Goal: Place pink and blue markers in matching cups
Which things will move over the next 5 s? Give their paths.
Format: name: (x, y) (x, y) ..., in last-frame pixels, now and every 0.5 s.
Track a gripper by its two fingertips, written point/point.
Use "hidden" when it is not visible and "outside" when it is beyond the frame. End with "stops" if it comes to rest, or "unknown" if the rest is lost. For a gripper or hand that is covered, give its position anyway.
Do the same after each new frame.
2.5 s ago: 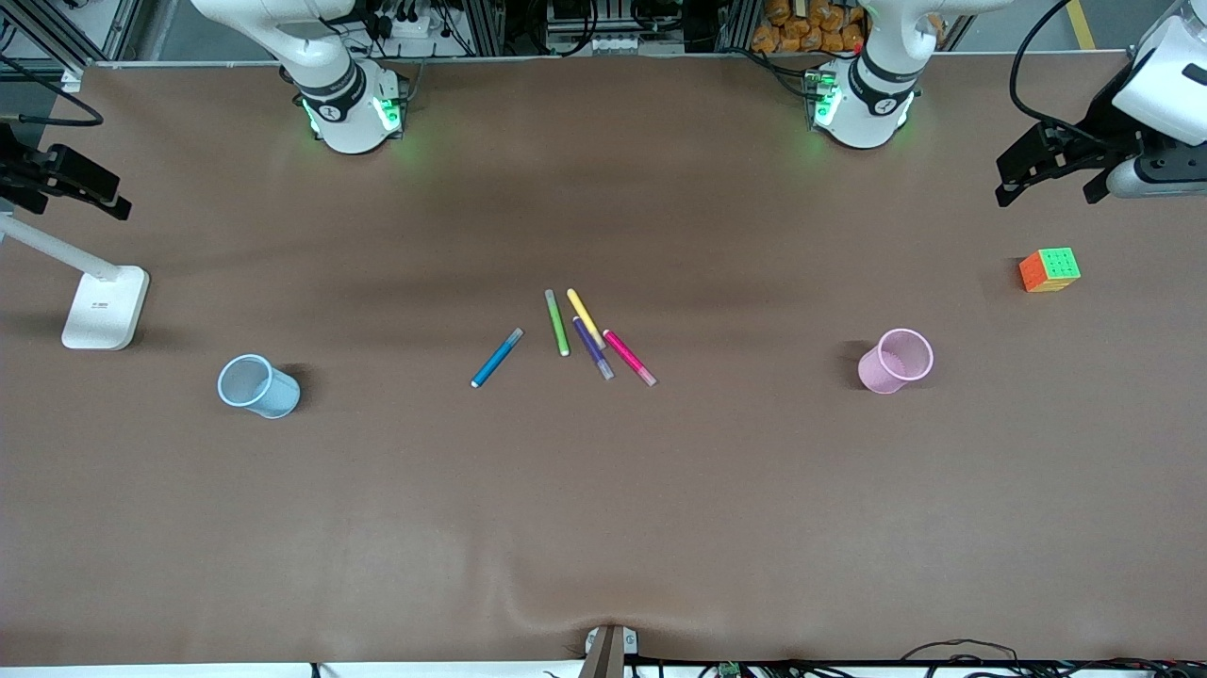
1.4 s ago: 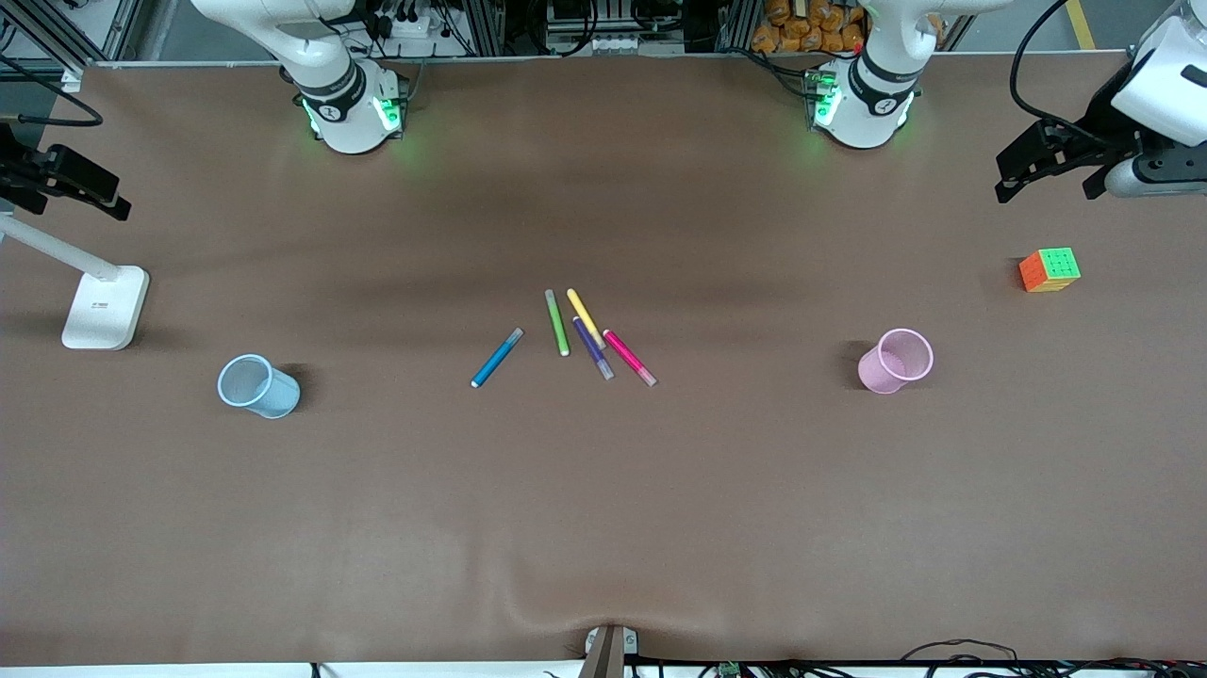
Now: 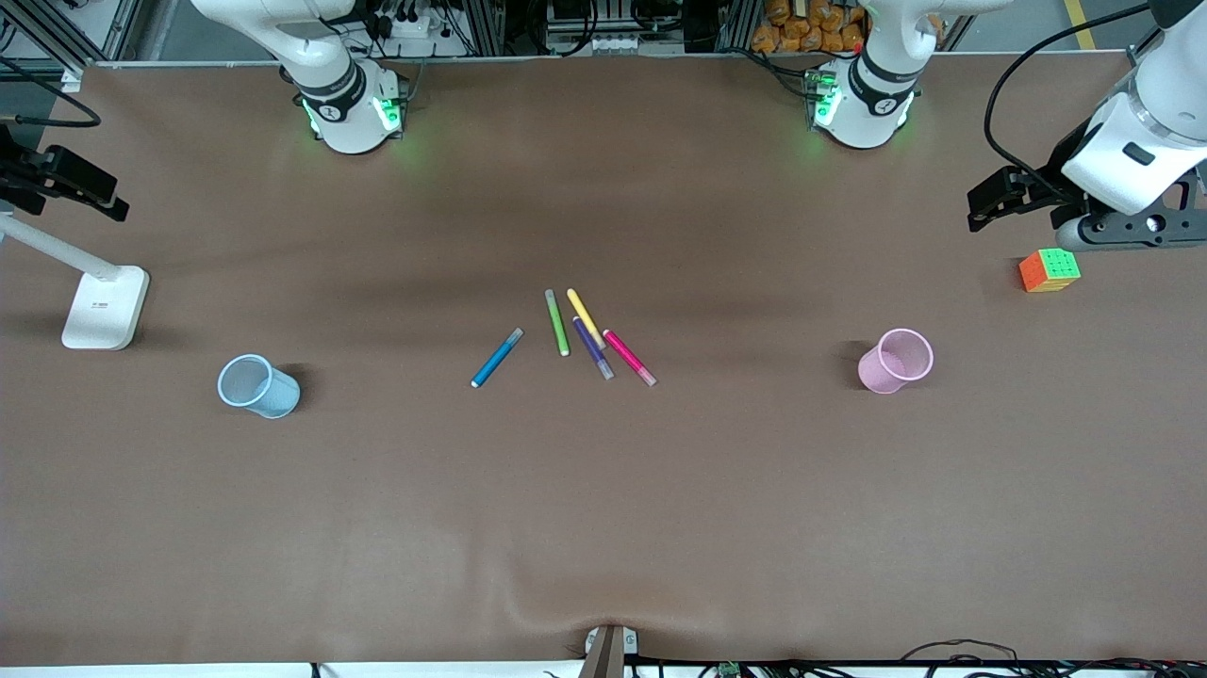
robot's left gripper: (976, 228)/(1052, 223) (976, 227)/(1053, 223) (977, 227)/(1054, 222) (977, 227)/(1054, 222) (977, 227)/(1053, 222) (977, 227)/(1053, 222) (952, 231)/(1027, 225) (857, 265)/(926, 255) (781, 286)/(844, 271) (717, 308)/(771, 284) (669, 338)/(711, 304)

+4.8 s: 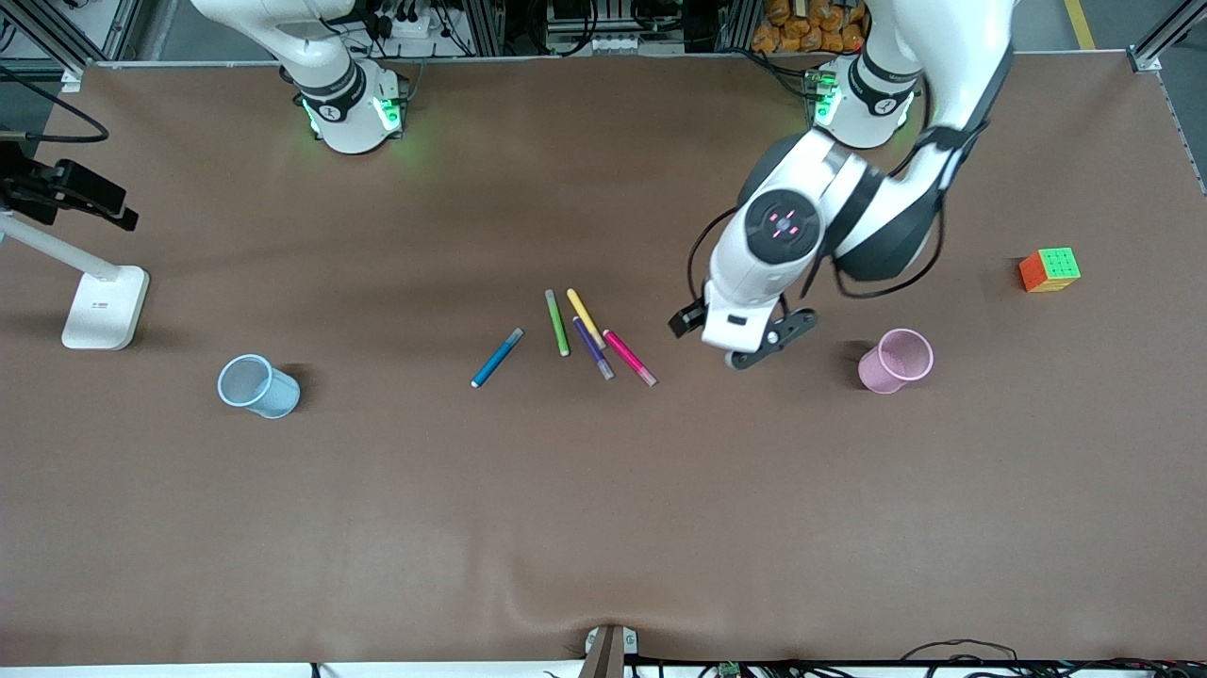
pink marker: (628, 358) (628, 358) (628, 358) (628, 358) (628, 358) (628, 358) (626, 363) (649, 363) (675, 362) (688, 362) hidden
green marker: (556, 322) (556, 322) (556, 322) (556, 322) (556, 322) (556, 322) (535, 320) stops
purple marker: (592, 348) (592, 348) (592, 348) (592, 348) (592, 348) (592, 348) (531, 371) (524, 373) stops
robot's left gripper: (690, 326)/(737, 296) (654, 346)/(691, 311) (646, 360)/(677, 323) (637, 378)/(667, 341) (634, 385)/(662, 349) (640, 379)/(652, 364) (645, 379)/(650, 372) (660, 386)/(666, 379) (696, 386)/(703, 378) (743, 390)/(750, 382) (815, 399)/(822, 391)
robot's right gripper: (57, 218)/(132, 223) (57, 218)/(132, 223) (58, 218)/(133, 223) (80, 238)/(152, 243) (104, 252)/(173, 257) (123, 246)/(191, 259) (126, 243)/(194, 256) (163, 238)/(230, 256) (180, 235)/(245, 257) (217, 259)/(278, 282) (262, 291)/(317, 314)

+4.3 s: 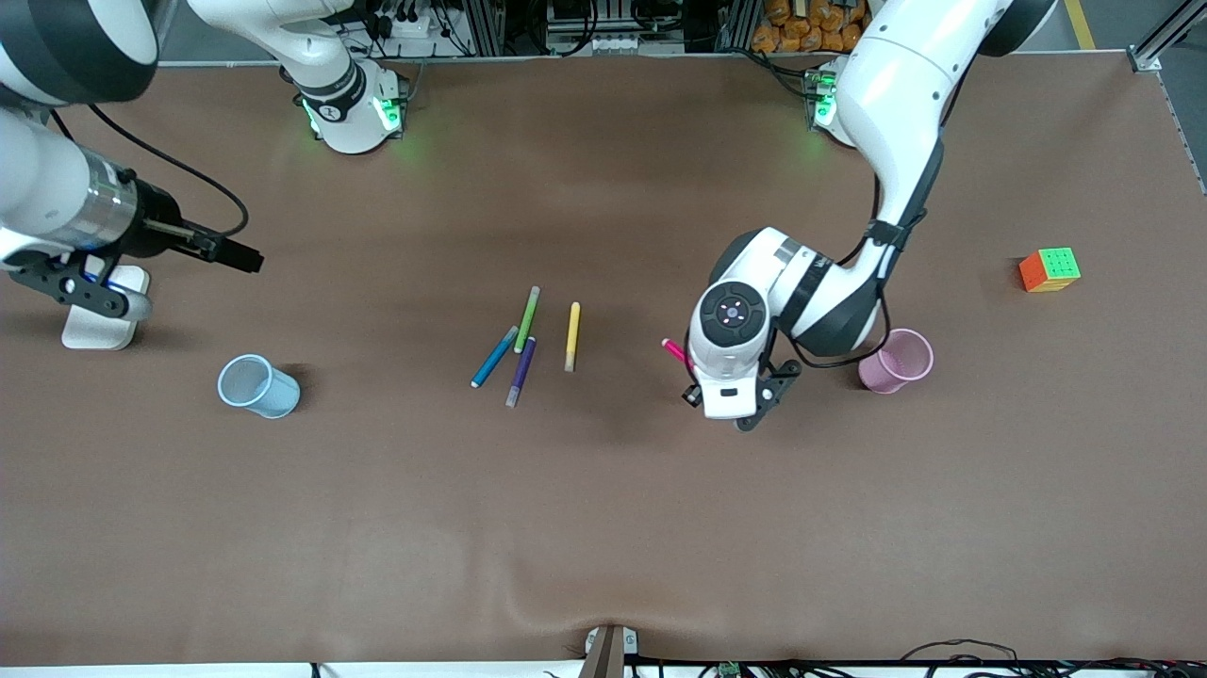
pink marker: (688, 362) hidden hidden hidden hidden hidden hidden (907, 363) stops
blue marker: (496, 358) (496, 358) (496, 358) (496, 358) (496, 358) (496, 358) (496, 358) (495, 357) (492, 356) (461, 356) (353, 375)
robot's left gripper: (714, 384)/(720, 377) (781, 396)/(788, 388) (863, 393)/(869, 384) (936, 386)/(942, 377) (950, 380)/(954, 370) (946, 380)/(956, 356) (948, 375)/(969, 339) (942, 361)/(978, 318) (934, 351)/(984, 304) (973, 321)/(1033, 284) (984, 290)/(1054, 265)
robot's right gripper: (196, 241)/(259, 263) (243, 274)/(300, 297) (310, 318)/(362, 340) (397, 332)/(443, 358) (436, 346)/(478, 372) (438, 357)/(474, 380) (449, 370)/(483, 393) (461, 372)/(484, 387) (472, 379)/(479, 384) (438, 382)/(446, 387) (325, 408)/(334, 413)

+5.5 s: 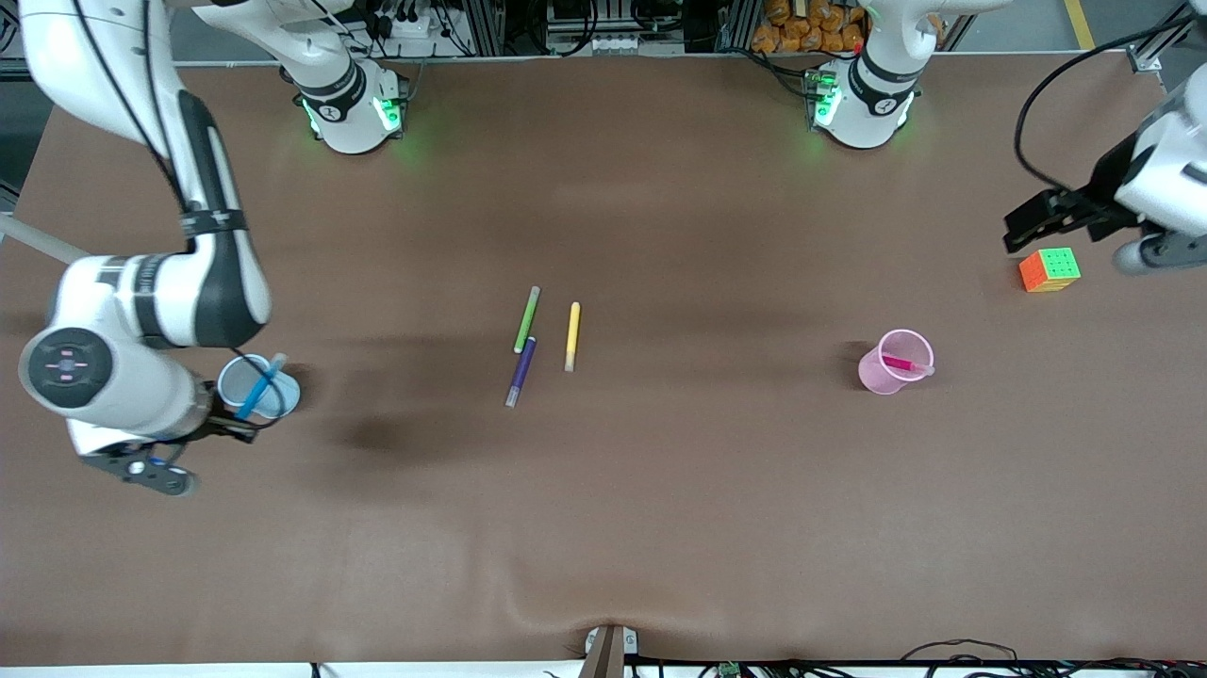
blue marker: (260, 388) (251, 391) (242, 394) (232, 397) (238, 388) (244, 388) stops
robot's left gripper: (1014, 249)/(1091, 236) (1042, 218)/(1119, 209) (1028, 217)/(1105, 210) (1027, 217)/(1104, 210) (1026, 216)/(1103, 209) stops
robot's right gripper: (228, 426)/(238, 430) (182, 438)/(193, 442) (192, 445)/(203, 449) (198, 441)/(209, 444) (207, 429)/(217, 432) (212, 424)/(222, 426) (186, 419)/(230, 431) (148, 400)/(207, 422) (146, 377)/(199, 404) (104, 342)/(166, 367) (46, 269)/(122, 280)

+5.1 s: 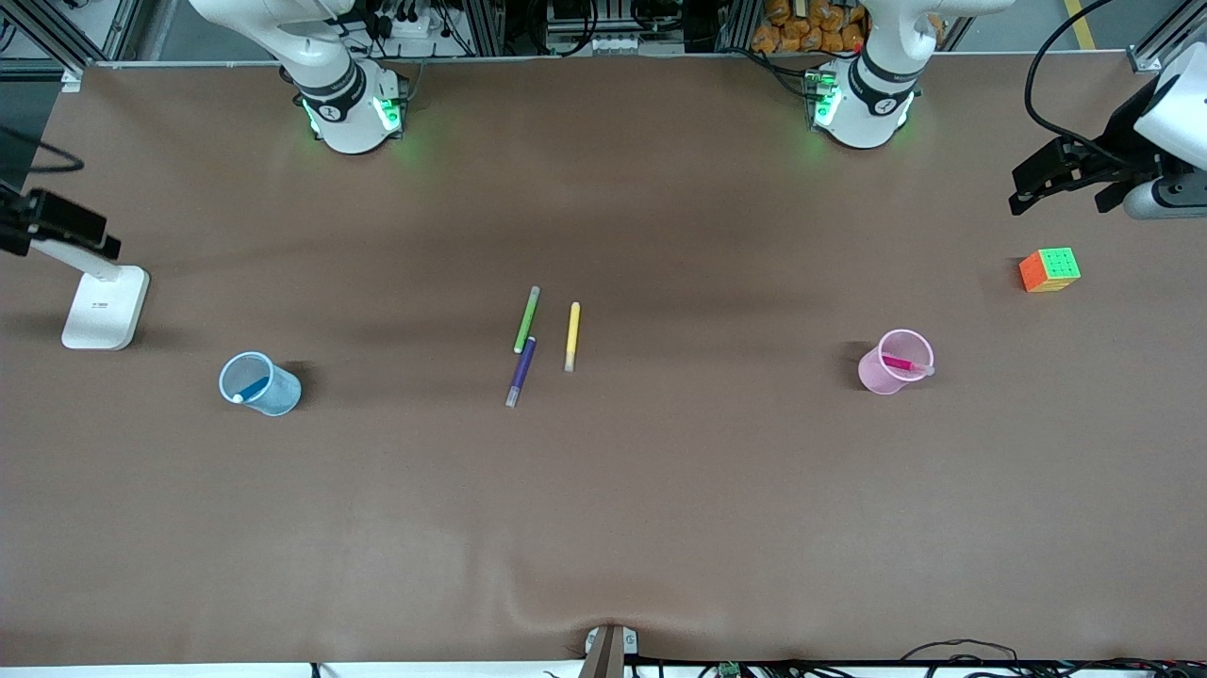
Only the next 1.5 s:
robot's right gripper: (33, 250)/(116, 253) (48, 237)/(132, 229) (43, 233)/(126, 220) (42, 233)/(126, 221)

